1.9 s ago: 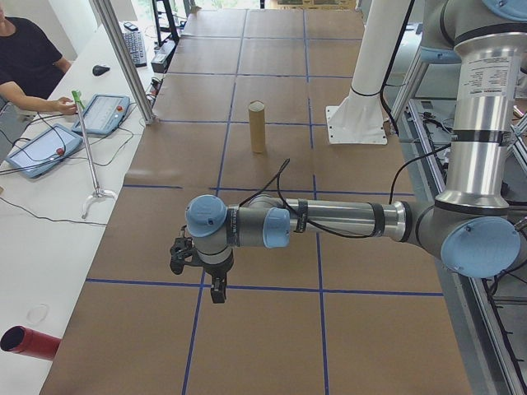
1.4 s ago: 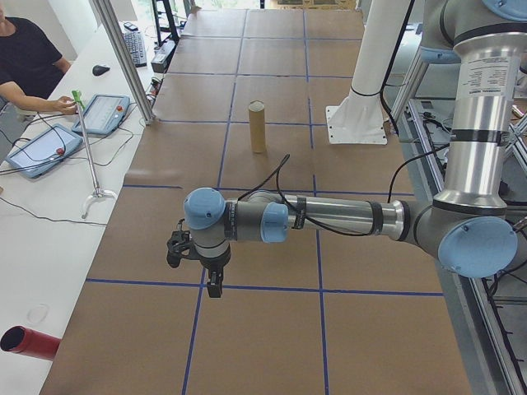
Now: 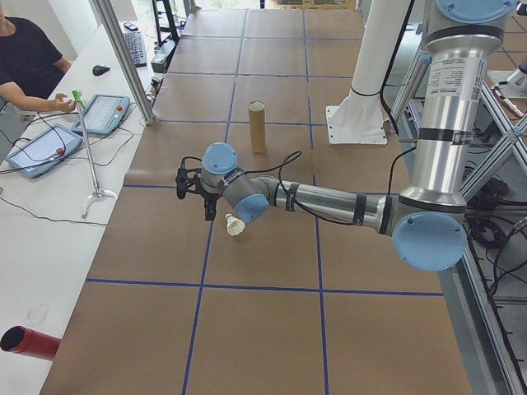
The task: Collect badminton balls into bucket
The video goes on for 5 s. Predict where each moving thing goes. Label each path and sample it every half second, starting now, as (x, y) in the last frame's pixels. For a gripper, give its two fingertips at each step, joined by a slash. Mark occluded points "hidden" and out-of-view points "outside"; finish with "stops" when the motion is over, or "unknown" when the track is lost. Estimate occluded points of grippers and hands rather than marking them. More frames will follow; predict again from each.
black robot gripper: (209, 221)/(212, 214) (222, 232)/(222, 222) (234, 243)/(232, 230) (240, 244)/(235, 231) (242, 236)/(233, 226) (242, 233)/(233, 225) (241, 232)/(234, 225) (238, 223)/(233, 218) (237, 193)/(233, 189) (242, 149)/(239, 146) (246, 119)/(245, 115)

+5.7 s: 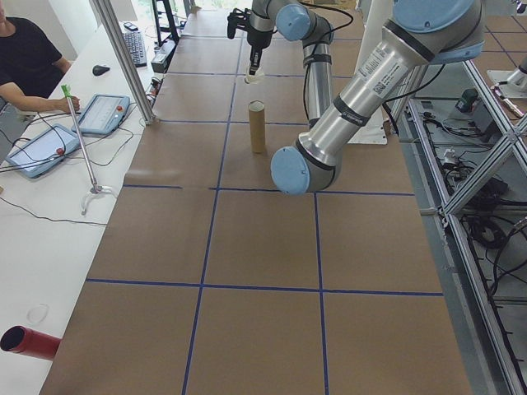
white shuttlecock: (254, 77) (256, 76) (257, 80) (257, 87) (257, 94) (257, 100) (256, 104) (256, 106) hidden hidden (256, 106)
black robot gripper: (252, 75)/(254, 72) (256, 75)/(256, 71) (258, 79)/(257, 75) (258, 85)/(257, 81) (258, 92)/(257, 87) (254, 93)/(255, 87) (247, 91)/(253, 84) (226, 105)/(238, 95) (190, 139)/(206, 124) (177, 205)/(189, 196) (172, 267)/(181, 265)

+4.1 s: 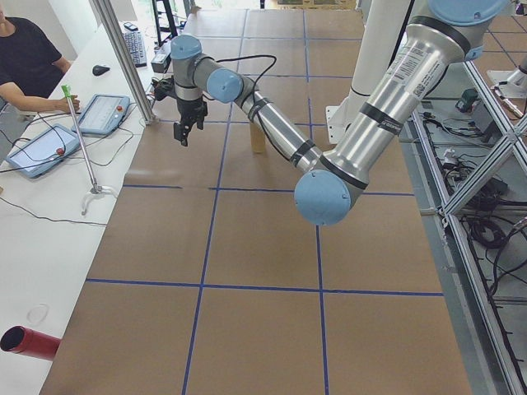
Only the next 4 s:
black robot gripper: (184, 146)/(200, 129) (175, 218)/(187, 211) (175, 270)/(184, 268) (189, 288)/(197, 284) (199, 296)/(206, 292) (201, 294)/(208, 290) (200, 293)/(207, 290) stops

